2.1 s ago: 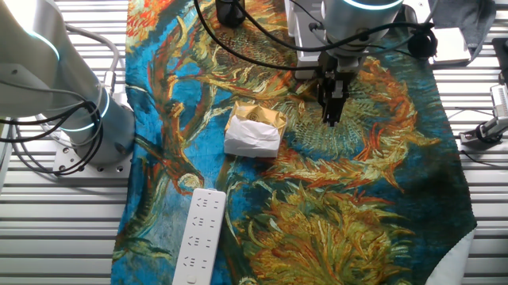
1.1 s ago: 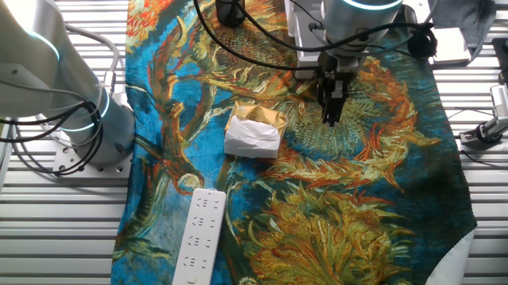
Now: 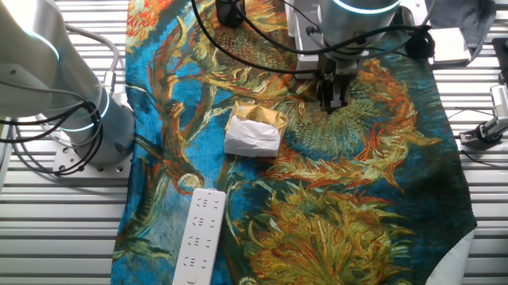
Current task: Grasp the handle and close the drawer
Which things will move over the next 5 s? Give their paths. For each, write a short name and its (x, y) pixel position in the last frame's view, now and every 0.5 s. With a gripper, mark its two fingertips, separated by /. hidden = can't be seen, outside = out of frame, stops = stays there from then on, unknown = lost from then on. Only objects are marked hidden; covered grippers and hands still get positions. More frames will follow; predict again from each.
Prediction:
gripper: (323, 95)/(325, 112) (323, 103)/(323, 104) (322, 103)/(322, 103) (327, 103)/(327, 103) (339, 101)/(339, 101) (345, 97)/(359, 104) (349, 96)/(364, 103) (349, 96)/(364, 103) (349, 96)/(364, 103) (349, 96)/(364, 103) (356, 101)/(373, 109)

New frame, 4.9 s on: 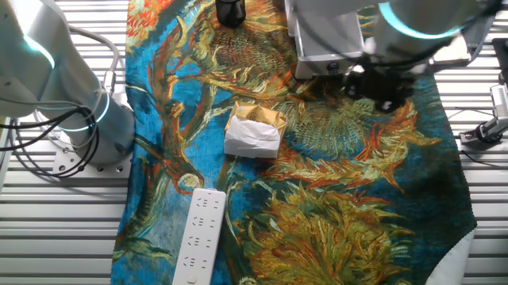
gripper: (355, 103)/(373, 111) (352, 101)/(370, 108) (352, 100)/(370, 108) (353, 100)/(371, 107) (353, 98)/(371, 106) (353, 93)/(371, 100) (350, 89)/(368, 96) (349, 84)/(366, 90) (347, 83)/(364, 90) (342, 81)/(358, 88) (341, 79)/(356, 86)

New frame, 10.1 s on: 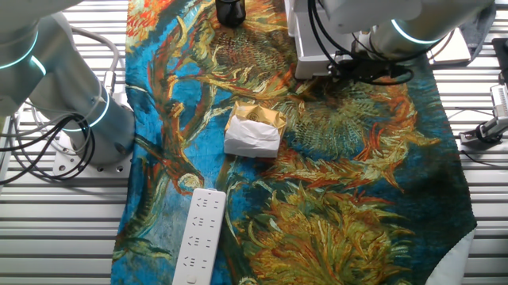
gripper: (337, 79)/(353, 81) (335, 78)/(351, 80) (335, 77)/(350, 79) (333, 76)/(348, 79) (331, 77)/(346, 79) (327, 77)/(346, 80) (324, 77)/(347, 80) (323, 77)/(346, 80) (326, 78)/(343, 80) stops

